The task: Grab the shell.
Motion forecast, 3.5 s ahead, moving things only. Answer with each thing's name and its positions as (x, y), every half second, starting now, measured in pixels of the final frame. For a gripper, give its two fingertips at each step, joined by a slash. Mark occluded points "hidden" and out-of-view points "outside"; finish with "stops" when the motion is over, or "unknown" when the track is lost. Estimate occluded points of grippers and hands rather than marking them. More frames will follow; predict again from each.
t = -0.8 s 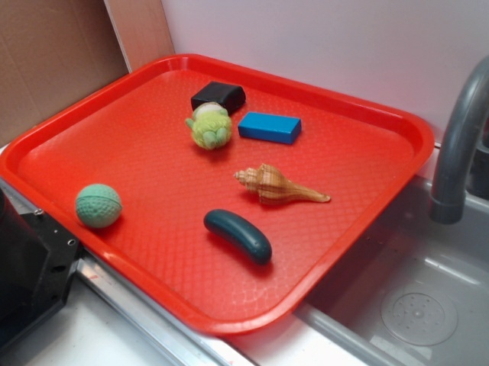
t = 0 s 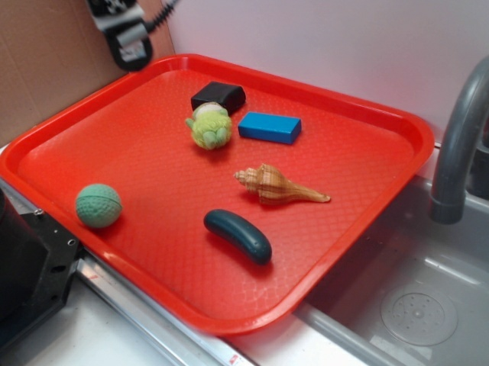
tan spiral seashell: (277, 187) (277, 187) (277, 187) (277, 187) (280, 182) (285, 177) (289, 180) (289, 183)
robot's right gripper: (127, 31)/(146, 59) (213, 97)/(207, 136) (222, 108)/(217, 148) (227, 123)/(224, 164) (258, 157)/(261, 197) (277, 160)/(278, 200) (294, 171)/(291, 213) (298, 176)/(295, 208)

